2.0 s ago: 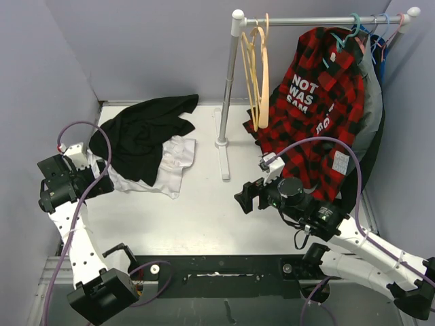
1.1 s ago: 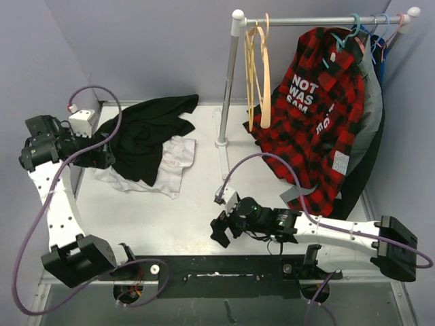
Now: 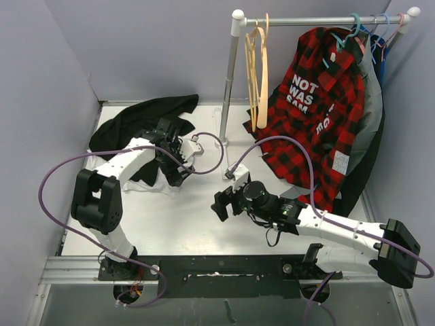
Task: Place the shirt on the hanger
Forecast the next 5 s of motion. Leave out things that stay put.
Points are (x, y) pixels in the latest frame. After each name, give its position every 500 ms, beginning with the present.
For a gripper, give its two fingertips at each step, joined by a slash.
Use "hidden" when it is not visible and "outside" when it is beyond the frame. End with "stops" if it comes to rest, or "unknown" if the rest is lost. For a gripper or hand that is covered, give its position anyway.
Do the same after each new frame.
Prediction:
white shirt: (151, 167) (151, 167) (163, 150) (175, 133) (177, 143) (176, 162) (175, 180) (176, 181) (175, 179) (173, 148) (173, 105)
black garment: (141, 134) (141, 134) (147, 140) (152, 146) (154, 146) stops
robot's left gripper: (170, 166)/(179, 185) (173, 166)/(182, 183) (180, 174)/(180, 175) (150, 76)/(151, 77) (150, 121)/(151, 122) (148, 182)/(148, 183) (149, 184)/(149, 186) (150, 185)/(150, 187) (142, 161)/(142, 162) (115, 88)/(117, 89) (103, 20)/(105, 21)
robot's right gripper: (212, 207)/(231, 192) (214, 207)/(234, 192) (219, 205)/(239, 191) (224, 201)/(245, 187) (225, 189)/(246, 172) (207, 169)/(222, 151) (188, 180)/(193, 156) (180, 183)/(181, 172) (176, 174)/(176, 173) (179, 88)/(181, 87) (204, 21)/(207, 20)

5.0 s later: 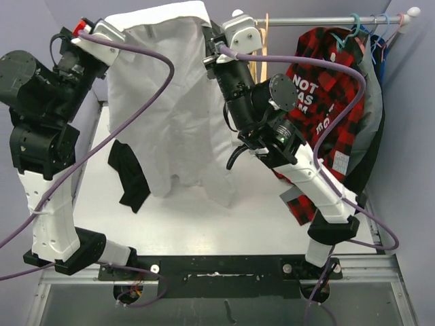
white shirt: (173, 103) (190, 133) (208, 164) (223, 190) (223, 190) (223, 190) (221, 190) (216, 187) stops
robot's left gripper: (104, 21)/(106, 22) (181, 157)/(182, 158) (206, 192)/(206, 192) (216, 176)/(216, 177) (215, 176)/(216, 177) (215, 176)/(216, 177) (207, 162)/(212, 183) (204, 151)/(196, 171) (217, 155)/(204, 175) (205, 171)/(204, 172) (202, 164)/(197, 170)
robot's right gripper: (205, 22)/(208, 21) (242, 166)/(244, 166) (246, 205)/(248, 206) (232, 201)/(255, 192) (235, 182)/(250, 165) (225, 184)/(232, 173) (235, 188)/(235, 187) (236, 199)/(236, 198) (236, 202)/(237, 201) (237, 200)/(238, 199) (243, 194)/(244, 193)

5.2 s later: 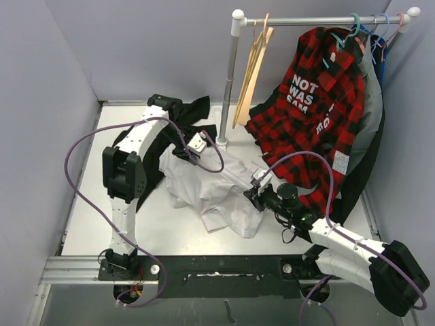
peach plastic hanger: (255, 72) (254, 72) (254, 72) (258, 72) (265, 72) (268, 69) (266, 65) (265, 65) (270, 67) stops
yellow hanger with metal hook: (248, 76) (246, 76) (247, 76) (251, 76) (254, 76) (256, 74) (254, 71) (254, 72) (256, 73) stops
robot's left gripper: (199, 161)/(196, 165) (201, 144)/(201, 145) (202, 145)/(202, 157) (183, 120)/(199, 141) (190, 154)/(205, 175) (169, 147)/(188, 164) (163, 155)/(182, 169) stops
robot's right gripper: (245, 192)/(246, 191) (247, 184)/(248, 183) (242, 166)/(243, 165) (247, 158)/(248, 158) (242, 157)/(257, 155) (245, 174)/(266, 168) (255, 174)/(279, 158) (273, 81)/(300, 63) (294, 65)/(314, 53) (273, 72)/(292, 61) (266, 73)/(280, 66)

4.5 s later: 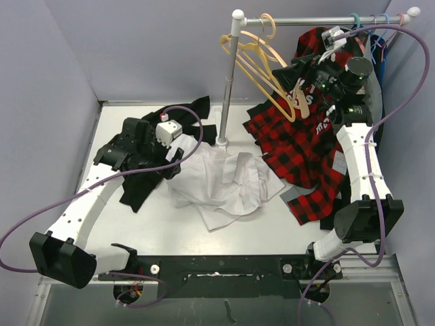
peach plastic hanger: (273, 67) (271, 65) (270, 63) (273, 60) (279, 67) (287, 74) (281, 74) (273, 71) (270, 69) (273, 70) (279, 70)
yellow hanger with metal hook: (258, 73) (258, 75) (257, 76) (255, 76) (256, 76) (252, 80) (248, 77) (247, 76) (249, 79) (249, 72) (249, 73)
robot's left gripper: (161, 155)/(180, 170) (161, 156)/(180, 171) (162, 156)/(180, 171) (162, 157)/(180, 173) (162, 158)/(180, 173) (164, 162)/(181, 178) (175, 171)/(188, 191) (173, 176)/(186, 196) stops
robot's right gripper: (273, 71)/(291, 60) (266, 73)/(280, 66) (268, 77)/(278, 72) (269, 78)/(279, 73) (271, 72)/(282, 66) (280, 73)/(291, 68) (297, 72)/(298, 72) (272, 69)/(300, 61) (246, 76)/(273, 73) (254, 82)/(281, 81) (266, 68)/(293, 69)

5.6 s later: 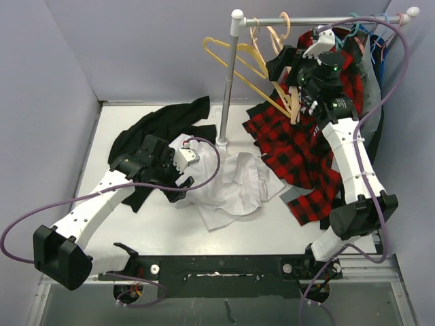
peach plastic hanger: (285, 68) (286, 63) (295, 65) (304, 81) (311, 132) (304, 186) (285, 213) (288, 222) (278, 218) (269, 214) (257, 209)
robot's left gripper: (172, 176)/(185, 196) (171, 176)/(184, 196) (171, 176)/(184, 196) (172, 177)/(185, 197) (184, 186)/(191, 206) (195, 180)/(207, 197) (220, 167)/(233, 186) (221, 161)/(236, 176) (223, 166)/(223, 167) (210, 161)/(211, 162) (213, 169)/(214, 170)
robot's right gripper: (267, 64)/(293, 66) (274, 59)/(285, 59) (280, 57)/(291, 56) (287, 68)/(298, 68) (297, 135)/(307, 134) (275, 201)/(280, 199) (267, 210)/(269, 209) (270, 221)/(273, 220) (265, 221)/(268, 220) (252, 211)/(255, 212) (239, 203)/(239, 204)

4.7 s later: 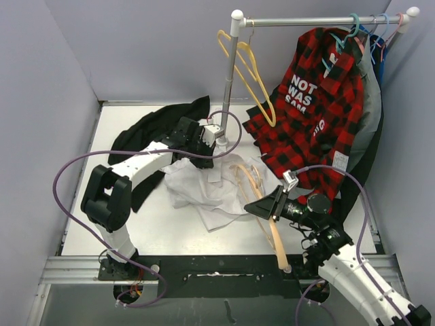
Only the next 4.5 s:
peach plastic hanger: (264, 213) (254, 206) (250, 204) (244, 192) (243, 195) (236, 191) (232, 194) (224, 192) (228, 182) (227, 183)
robot's left gripper: (212, 165)/(213, 166) (212, 169)/(213, 169) (212, 162)/(213, 162) (211, 168)/(211, 168) (204, 162)/(204, 163) (199, 160)/(200, 161) (195, 146)/(196, 147) (194, 148)/(195, 149) (193, 145)/(193, 146) (190, 155)/(191, 156)
robot's right gripper: (244, 207)/(246, 209) (236, 203)/(237, 205) (235, 201)/(234, 203) (230, 189)/(229, 191) (222, 187)/(221, 189) (219, 191)/(218, 193) (216, 198)/(215, 200) (205, 194)/(204, 194) (202, 199)/(201, 200) (208, 186)/(207, 187)

